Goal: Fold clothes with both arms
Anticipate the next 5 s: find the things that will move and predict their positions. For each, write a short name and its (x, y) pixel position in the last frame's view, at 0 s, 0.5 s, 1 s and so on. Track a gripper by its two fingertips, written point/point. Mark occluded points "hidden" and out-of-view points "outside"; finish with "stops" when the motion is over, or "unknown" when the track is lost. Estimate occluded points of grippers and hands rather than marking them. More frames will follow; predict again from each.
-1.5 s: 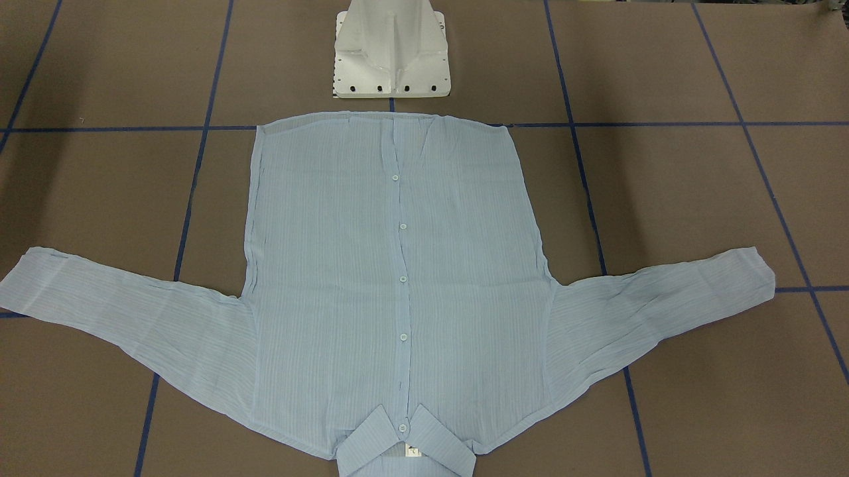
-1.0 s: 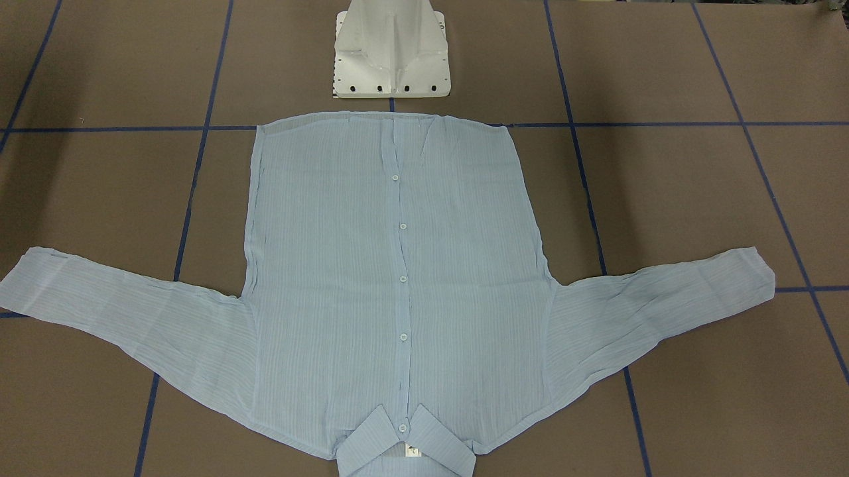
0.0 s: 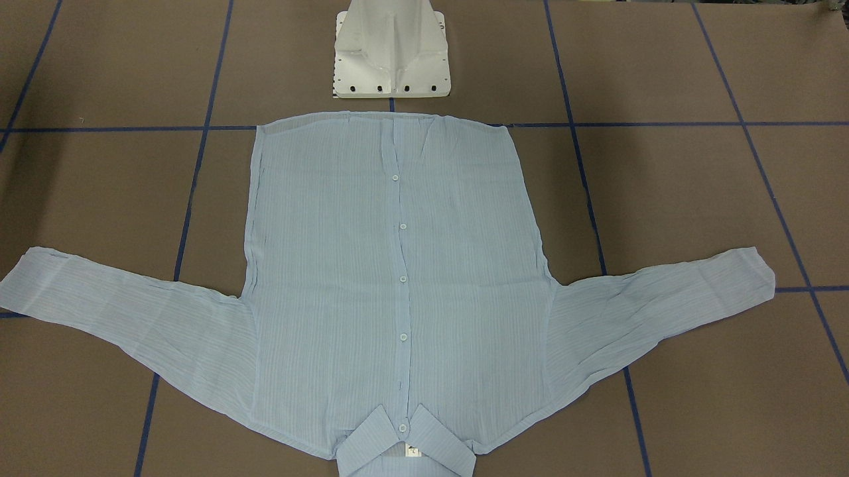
light blue button-up shirt: (395, 291) (395, 291) (395, 291) (395, 291) (395, 291) (395, 291) (395, 291) (398, 291) (407, 291) (415, 291) (420, 291)
robot's right gripper: outside outside outside (22, 267)/outside (33, 268)/outside (38, 269)/(5, 266) (34, 271)/(20, 270) (32, 273)/(32, 273) (72, 284)/(71, 284) (230, 291)/(230, 292) (369, 284)/(369, 284)

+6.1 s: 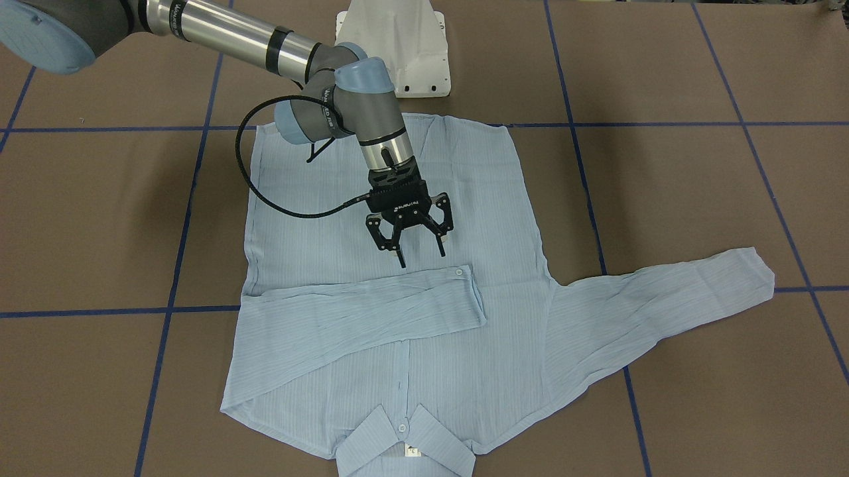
robot's left gripper: outside outside outside/(830, 188) (837, 236)/(790, 226) (783, 263)/(741, 256) (768, 266)/(729, 260) (766, 263)/(728, 257) (756, 261)/(720, 255) (738, 261)/(726, 259) (720, 259)/(718, 259) (673, 270)/(671, 269)
robot's right gripper: (440, 257)/(406, 266) (377, 283)/(320, 285) (241, 254)/(171, 260) (38, 239)/outside outside stops

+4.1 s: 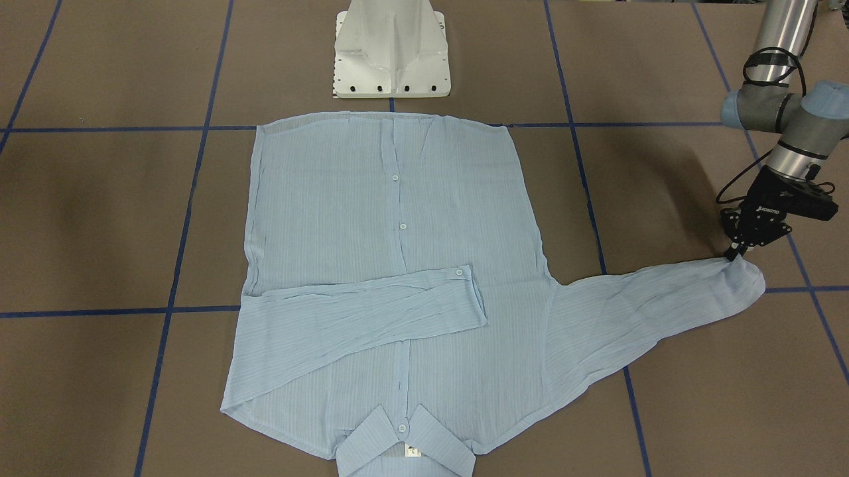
light blue button-up shirt: (428, 291) (424, 291) (420, 291) (409, 291) (399, 290) stops
robot's left gripper: (733, 260)/(728, 259) (711, 258)/(708, 257) (650, 284)/(648, 283) (516, 295)/(513, 294) (422, 278)/(420, 277) (378, 256)/(367, 250) (397, 253)/(353, 230) (431, 230)/(387, 206) (485, 230)/(441, 205) (533, 197)/(488, 176) (541, 157)/(499, 144)
robot's right gripper: outside outside outside outside outside outside outside (40, 231)/outside (163, 234)/(104, 239) (213, 178)/(162, 180) (235, 138)/(189, 137)

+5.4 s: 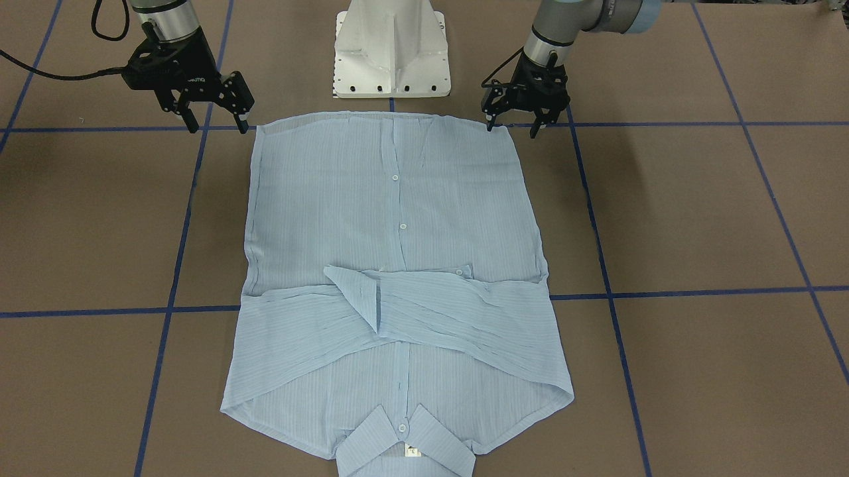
robot's left gripper: (529, 138)/(490, 131) (517, 134)/(485, 130) (507, 136)/(488, 134) (502, 136)/(495, 136) (495, 132)/(495, 132) (488, 124)/(488, 124) stops
robot's right gripper: (244, 133)/(198, 132) (246, 132)/(200, 132) (246, 132)/(200, 132) (246, 132)/(200, 132) (250, 130)/(205, 130) (262, 127)/(220, 125) (273, 136)/(236, 134) (274, 139)/(250, 138) (270, 137)/(250, 137) (265, 137)/(251, 136) (262, 131)/(262, 131)

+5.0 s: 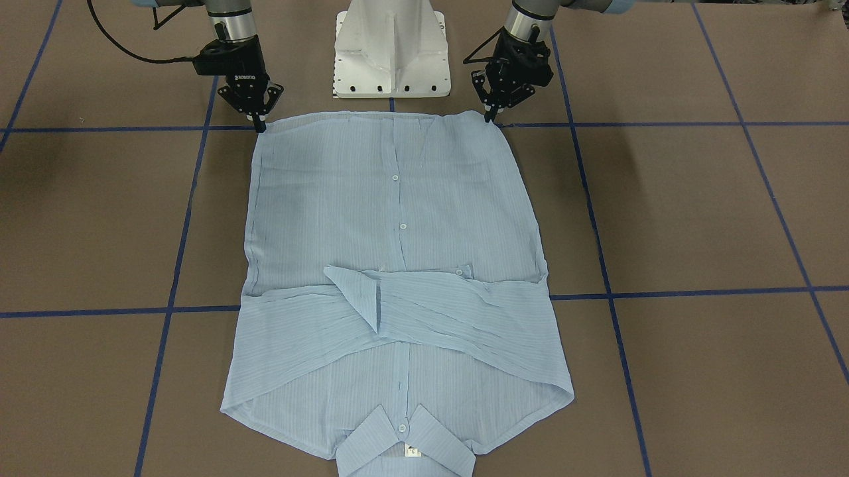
light blue button-up shirt: (397, 290) (390, 247) (385, 207) (386, 219) (387, 234) (388, 254) (389, 274) (390, 288) stops
robot's left gripper: (488, 122)/(488, 122) (483, 96)/(482, 96) (506, 25)/(506, 25) (514, 45)/(513, 45) (533, 114)/(533, 114) (538, 183)/(538, 183) (535, 269)/(535, 269) (546, 308)/(545, 308) (540, 306)/(539, 306) (556, 296)/(522, 289) (556, 247)/(509, 236)
robot's right gripper: (262, 132)/(262, 132) (243, 93)/(243, 93) (229, 29)/(229, 29) (225, 30)/(225, 30) (213, 73)/(213, 73) (219, 174)/(219, 174) (224, 263)/(224, 263) (233, 288)/(233, 288) (238, 294)/(238, 294) (242, 297)/(207, 293) (243, 291)/(187, 286)

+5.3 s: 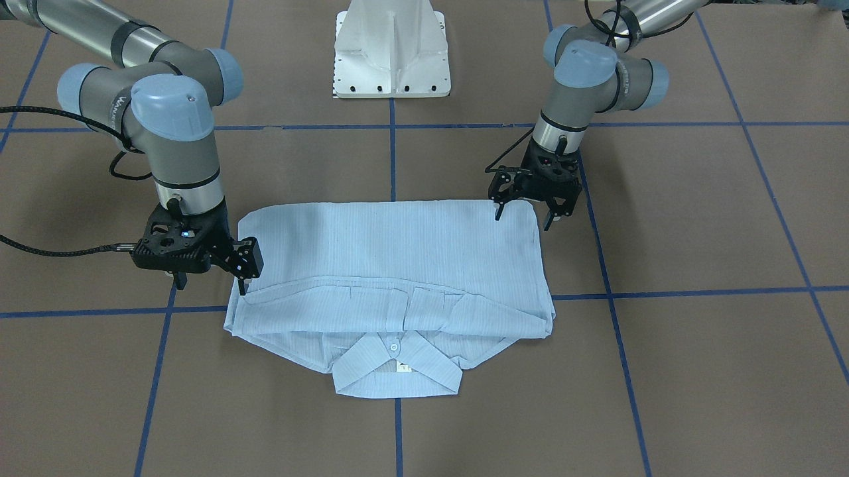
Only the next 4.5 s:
light blue button-up shirt: (390, 288) (390, 288) (391, 287) (400, 282) (422, 284) (455, 310) (488, 336) (496, 340) (502, 342) (504, 343)
robot's left gripper: (543, 229)/(499, 219) (533, 223)/(501, 216) (530, 221)/(506, 216) (532, 209)/(532, 209) (574, 227)/(574, 227) (625, 316)/(624, 316) (648, 397)/(648, 397) (687, 403)/(657, 395) (699, 375)/(640, 357) (700, 373)/(641, 355)
robot's right gripper: (243, 291)/(187, 286) (242, 292)/(186, 286) (242, 292)/(186, 287) (243, 292)/(187, 287) (250, 291)/(193, 285) (286, 281)/(231, 278) (305, 275)/(252, 272) (344, 291)/(293, 282) (403, 333)/(360, 314) (402, 346)/(366, 328)

